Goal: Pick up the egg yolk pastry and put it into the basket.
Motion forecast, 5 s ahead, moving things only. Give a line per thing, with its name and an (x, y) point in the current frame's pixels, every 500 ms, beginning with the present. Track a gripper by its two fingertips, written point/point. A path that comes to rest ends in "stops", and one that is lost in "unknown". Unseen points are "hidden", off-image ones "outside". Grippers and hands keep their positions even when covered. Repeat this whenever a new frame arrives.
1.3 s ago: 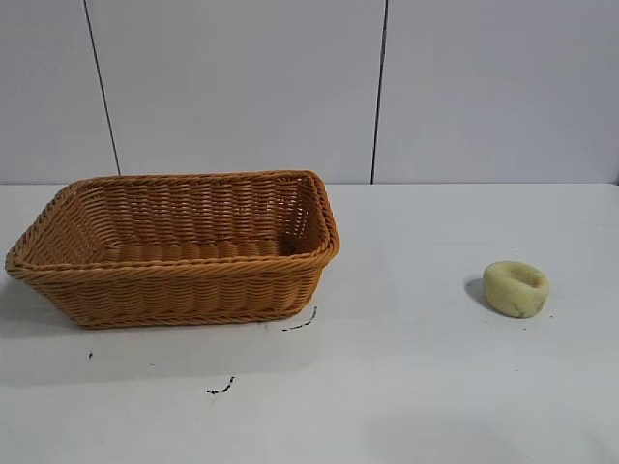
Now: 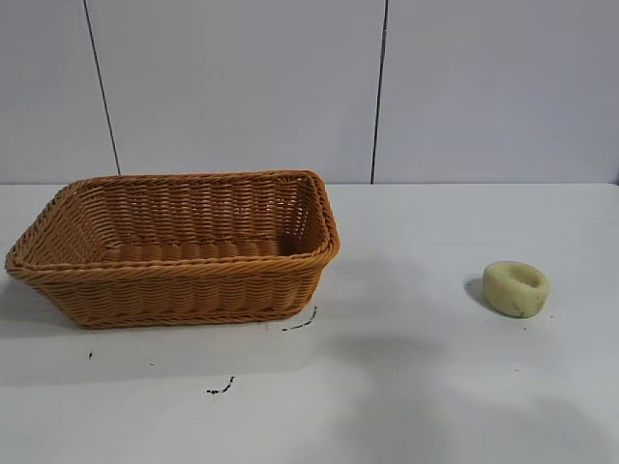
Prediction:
pale yellow egg yolk pastry: (516, 288) (516, 288) (516, 288) (516, 288) (516, 288) (518, 286) (483, 248) (418, 182) (353, 117) (235, 179) (206, 230)
robot's right gripper: outside outside (535, 207)/(598, 204) (503, 245)/(563, 242) (484, 294)/(540, 292) (503, 294)/(518, 293) (518, 216)/(528, 215) (501, 113)/(511, 113) (339, 122)/(349, 121) (211, 181)/(220, 179) (188, 233)/(207, 230)

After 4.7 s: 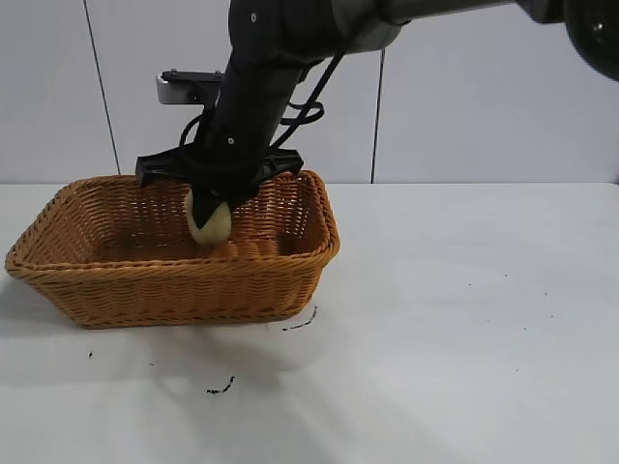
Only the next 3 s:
pale yellow egg yolk pastry: (208, 216) (204, 241) stops
robot's right gripper: (199, 216)/(208, 215) (180, 229)/(225, 220) (233, 125)/(284, 119) (427, 118)/(476, 116) (485, 133)/(539, 133) (597, 139)/outside outside

